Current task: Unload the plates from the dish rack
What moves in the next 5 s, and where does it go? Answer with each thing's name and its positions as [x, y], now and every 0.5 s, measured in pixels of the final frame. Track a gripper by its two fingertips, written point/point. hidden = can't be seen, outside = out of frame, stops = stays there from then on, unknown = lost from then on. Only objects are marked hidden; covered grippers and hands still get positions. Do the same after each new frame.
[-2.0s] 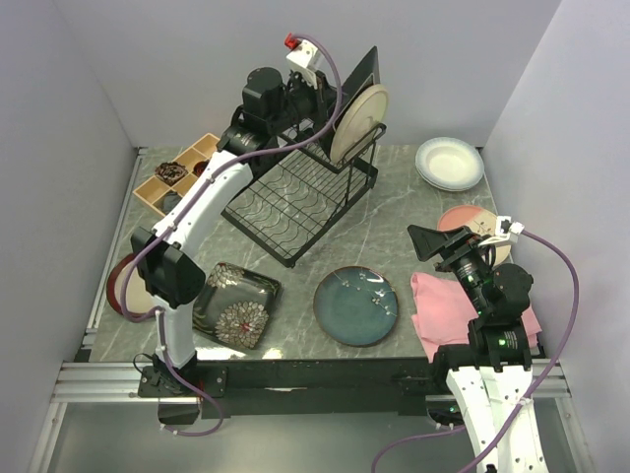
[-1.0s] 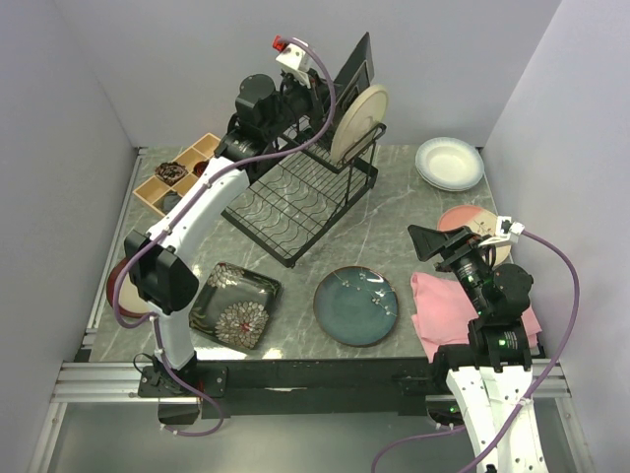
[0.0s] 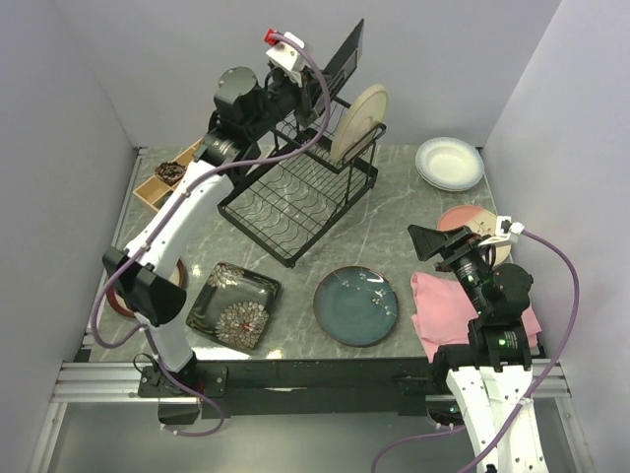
square cream floral plate: [335, 73] [322, 93] [321, 127] [326, 150] [326, 155] [329, 162] [332, 177] [335, 191] [346, 222] [357, 239] [378, 248]
robot's left gripper: [329, 74]/[330, 75] [313, 99]/[314, 100] [323, 141]/[324, 142] [338, 173]/[339, 174] [337, 172]/[338, 173] [341, 184]/[342, 185] [355, 203]/[356, 204] [361, 223]/[361, 224] [354, 233]/[371, 263] [356, 252]/[377, 291] [362, 262]/[383, 304]
robot's right gripper: [411, 225]/[431, 231] [410, 224]/[430, 232] [416, 210]/[430, 222] [421, 180]/[423, 199] [387, 173]/[389, 193] [367, 168]/[369, 188] [353, 166]/[359, 185] [360, 196]/[361, 198] [370, 230]/[370, 233] [379, 248]/[380, 251] [391, 259]/[392, 262]

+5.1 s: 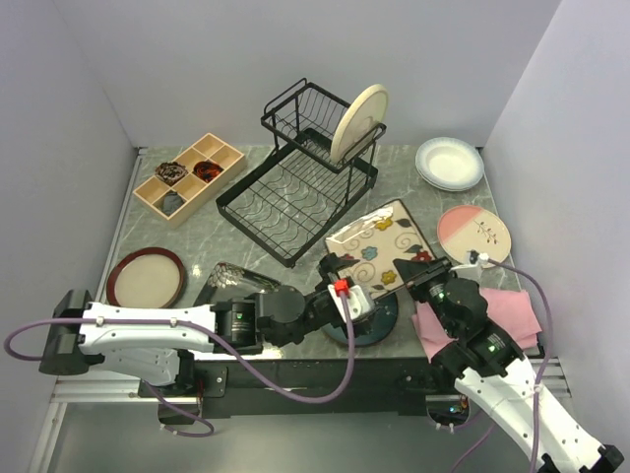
square cream floral plate: [381, 249] [416, 236] [405, 226] [401, 213] [396, 220] stops
robot's left gripper: [360, 262]/[381, 304] [334, 264]/[359, 297] [316, 263]/[344, 292] [315, 264]/[342, 293] [315, 264]/[343, 293] [319, 266]/[346, 296] [319, 266]/[346, 296] [312, 262]/[340, 291] [317, 245]/[347, 271] [297, 114]/[327, 127] [337, 122]/[356, 133]
robot's right gripper: [397, 259]/[399, 262] [428, 239]/[431, 243] [419, 224]/[422, 227] [417, 210]/[419, 213] [414, 216]/[417, 224] [421, 228]/[427, 239] [426, 222]/[431, 230] [421, 218]/[427, 227] [432, 201]/[450, 224] [400, 204]/[425, 213] [396, 210]/[419, 216]

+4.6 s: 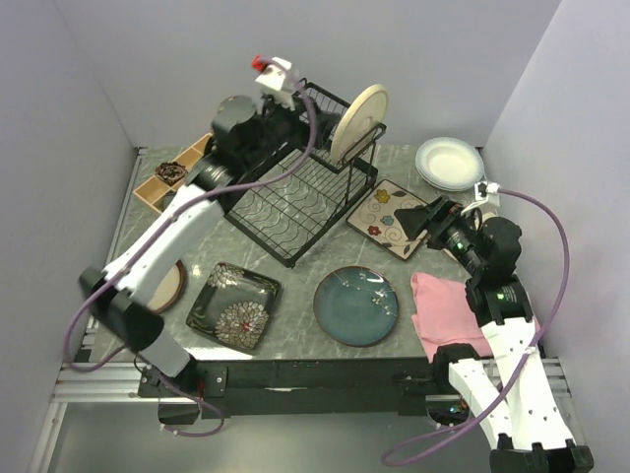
round cream and green plate: [359, 124] [359, 124] [360, 125] [362, 125] [362, 125] [362, 125] [363, 122] [363, 120] [360, 115] [357, 120] [362, 175]
robot's left gripper: [313, 104]/[340, 116] [340, 129]/[355, 138] [353, 131]/[357, 134] [354, 131]/[358, 133] [354, 130]/[358, 133] [355, 130]/[359, 133] [359, 121]/[363, 124] [358, 120]/[362, 123] [358, 113]/[361, 116] [364, 116]/[368, 120] [366, 201]/[368, 206]
robot's right gripper: [397, 210]/[420, 217] [396, 210]/[419, 215] [395, 209]/[418, 216] [396, 209]/[419, 216] [396, 209]/[419, 216] [396, 209]/[419, 216] [398, 209]/[421, 215] [398, 210]/[421, 216] [398, 209]/[422, 216] [398, 209]/[421, 218] [414, 188]/[427, 206]

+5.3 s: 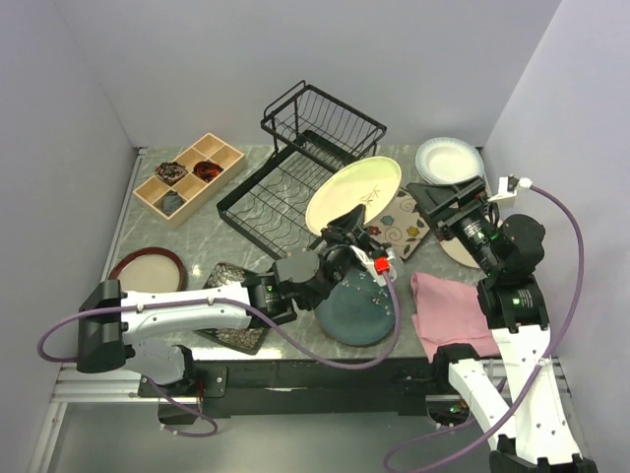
round cream and green plate: [353, 196] [365, 209] [367, 222] [383, 229] [435, 226] [476, 235] [482, 238] [479, 237] [477, 237] stops
robot's left gripper: [365, 207]/[368, 211] [383, 229]/[384, 234] [382, 238]/[382, 242] [378, 235]/[396, 270] [358, 268]/[382, 303] [332, 279]/[357, 310] [330, 276]/[356, 307] [326, 275]/[352, 305] stops
robot's right gripper: [409, 184]/[416, 203] [399, 192]/[406, 211] [393, 218]/[394, 221] [396, 221]/[396, 225] [465, 224]/[466, 229] [497, 234]/[498, 239] [504, 235]/[504, 241] [498, 242]/[498, 258] [498, 243]/[498, 261] [495, 252]/[498, 274] [495, 254]/[497, 271]

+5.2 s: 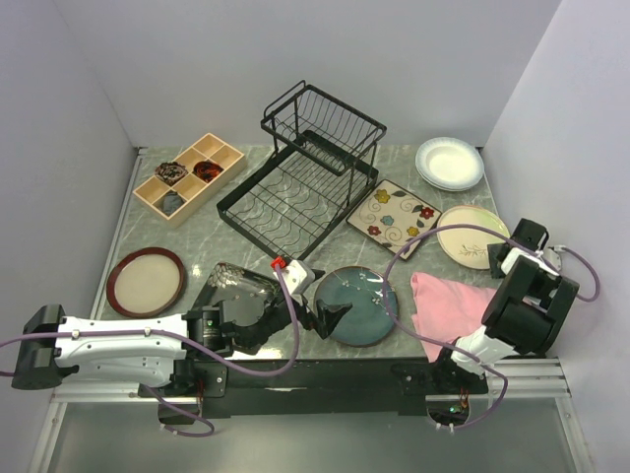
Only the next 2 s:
robot's right gripper: [493, 253]/[495, 268] [500, 251]/[503, 269] [449, 213]/[451, 216] [431, 239]/[433, 241] [438, 230]/[440, 231]

